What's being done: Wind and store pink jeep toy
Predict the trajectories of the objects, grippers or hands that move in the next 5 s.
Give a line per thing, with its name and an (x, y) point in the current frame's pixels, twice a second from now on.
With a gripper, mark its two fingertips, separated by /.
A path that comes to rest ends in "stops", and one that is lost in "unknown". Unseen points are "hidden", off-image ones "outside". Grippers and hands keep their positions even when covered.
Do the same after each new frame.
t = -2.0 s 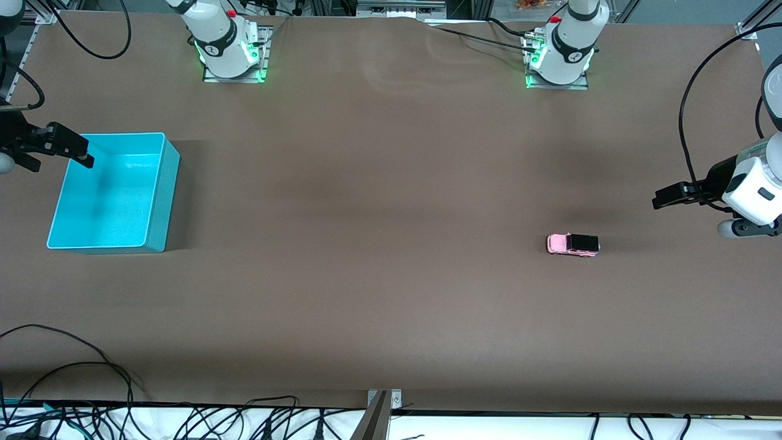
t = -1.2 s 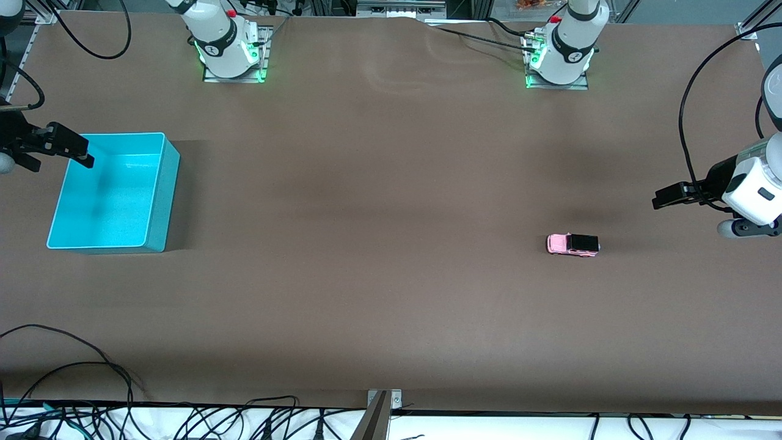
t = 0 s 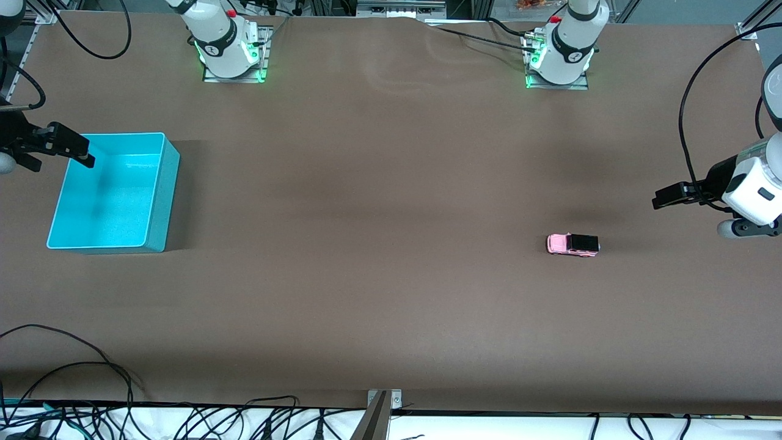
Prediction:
pink toy jeep: (573, 244) (573, 244) (573, 244) (573, 244) (573, 244) (573, 244) (573, 244) (573, 244) (558, 244) (537, 242) (524, 242)
robot's left gripper: (656, 204)/(698, 200) (657, 206)/(698, 198) (643, 222)/(670, 194) (628, 245)/(637, 208) (608, 257)/(605, 222) (591, 259)/(588, 227) (577, 261)/(576, 229) (575, 254)/(574, 236) (568, 255)/(566, 238) (536, 248)/(534, 231) (527, 251)/(525, 234)

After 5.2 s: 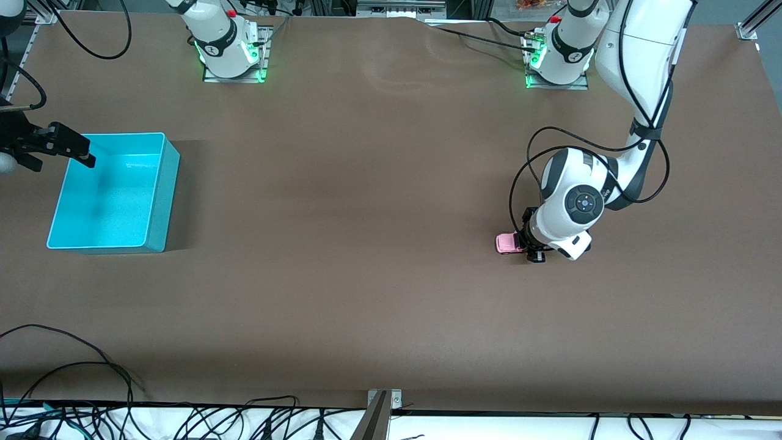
pink toy jeep: (522, 243) (525, 244) (541, 244) (563, 245) (591, 247) (610, 247) (607, 246) (565, 243) (513, 240) (420, 233) (314, 225)
robot's left gripper: (523, 250)/(521, 234) (525, 251)/(522, 234) (542, 252)/(540, 235) (565, 253)/(563, 236) (593, 255)/(592, 238) (617, 256)/(616, 239) (624, 259)/(624, 227) (651, 259)/(654, 223) (676, 254)/(697, 222) (694, 246)/(734, 228) (686, 238)/(734, 233)
robot's right gripper: (42, 167)/(91, 163) (43, 167)/(91, 163) (46, 166)/(94, 162) (60, 169)/(107, 164) (49, 172)/(97, 168) (41, 173)/(89, 170) stops

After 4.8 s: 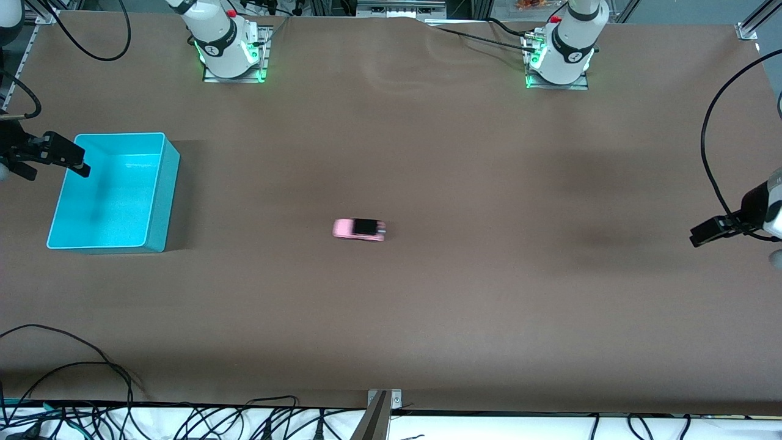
pink toy jeep: (359, 229) (247, 220) (192, 214) stops
robot's left gripper: (694, 241)/(740, 231) (682, 230)/(729, 226) (683, 225)/(730, 221) stops
robot's right gripper: (37, 176)/(85, 172) (37, 176)/(86, 173) (37, 176)/(86, 173) (70, 184)/(117, 177) (74, 184)/(121, 178) (89, 170)/(133, 170) (114, 183)/(154, 183) (146, 201)/(182, 202) (167, 207)/(200, 210) (177, 197)/(207, 202) (184, 187)/(206, 205)

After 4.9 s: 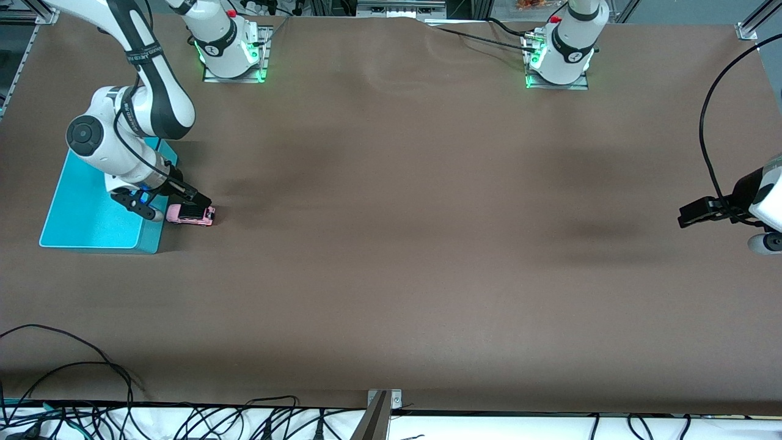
pink toy jeep: (192, 214) (192, 214) (192, 214) (192, 214) (192, 214) (189, 213) (186, 215) (179, 215) (164, 217) (121, 210) (120, 198)
robot's right gripper: (182, 189)/(207, 204) (181, 188)/(194, 212) (179, 193)/(185, 220) (181, 196)/(184, 224) (186, 196)/(188, 224) (188, 202)/(189, 221) (187, 206)/(188, 222) (184, 210)/(186, 224) (165, 210)/(173, 223) (110, 201)/(123, 210) (116, 192)/(130, 200)

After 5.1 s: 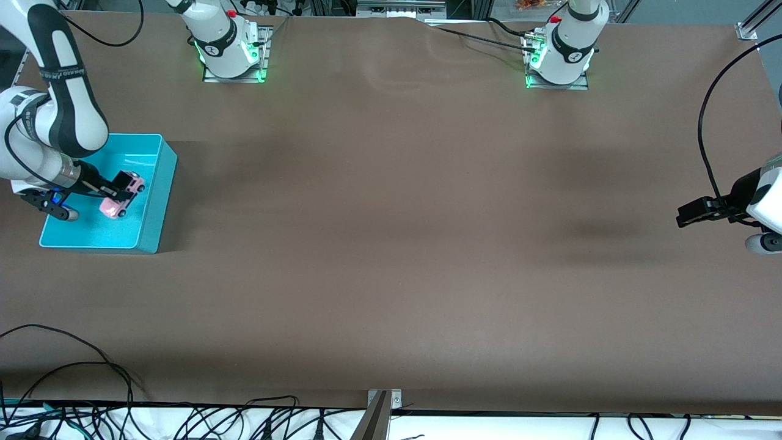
pink toy jeep: (122, 196) (106, 175) (116, 166) stops
robot's right gripper: (115, 186)/(129, 194) (100, 166)/(115, 174) (108, 159)/(124, 166) (107, 156)/(130, 165) (82, 150)/(114, 162) (70, 162)/(103, 176) (57, 159)/(87, 173) (67, 149)/(101, 160) (54, 141)/(95, 150) stops

